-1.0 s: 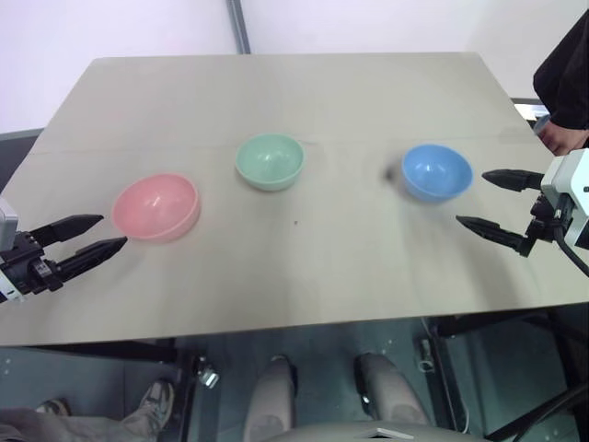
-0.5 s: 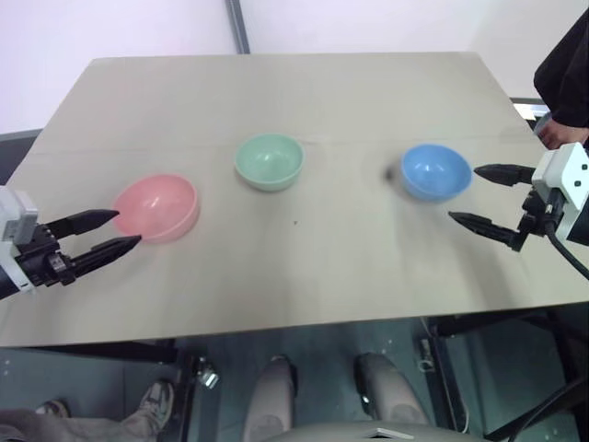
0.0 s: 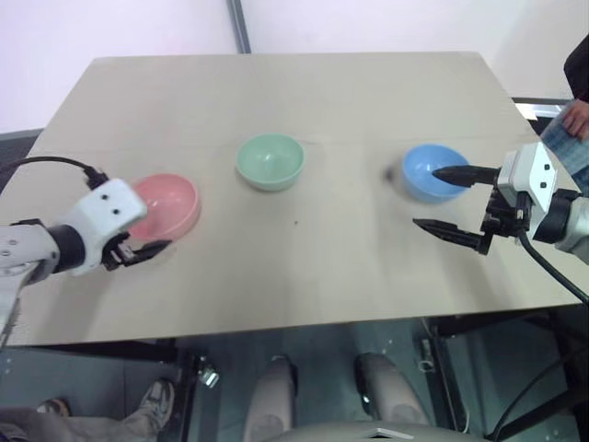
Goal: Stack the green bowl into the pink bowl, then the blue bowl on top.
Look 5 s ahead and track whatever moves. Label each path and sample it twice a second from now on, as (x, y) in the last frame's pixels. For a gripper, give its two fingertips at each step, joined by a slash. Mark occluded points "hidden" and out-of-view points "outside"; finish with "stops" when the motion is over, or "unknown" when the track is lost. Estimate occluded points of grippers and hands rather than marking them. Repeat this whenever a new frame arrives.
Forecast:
pink bowl: (156, 207) (173, 202) (245, 220) (288, 212) (287, 212) (288, 212) (295, 211) (303, 210) (294, 205) (289, 204) (283, 204)
green bowl: (271, 162) (271, 162) (272, 161) (277, 157) (276, 157) (280, 163) (299, 188) (318, 213) (299, 205) (291, 213) (284, 203)
left gripper: (143, 215)/(172, 241) (187, 228)/(196, 238) (244, 249)/(247, 263) (286, 227)/(280, 261) (271, 185)/(259, 213) (265, 171)/(256, 184) (275, 187)/(263, 206) (285, 203)/(270, 228) (271, 163)/(276, 194) (270, 216)/(281, 242) (259, 224)/(270, 249)
right gripper: (432, 173)/(412, 220) (421, 176)/(403, 225) (416, 191)/(400, 243) (417, 196)/(399, 248) (410, 191)/(392, 242) (408, 188)/(390, 239) (412, 184)/(392, 233) (416, 180)/(395, 227) (430, 169)/(405, 209) (423, 171)/(403, 203) (421, 181)/(412, 189)

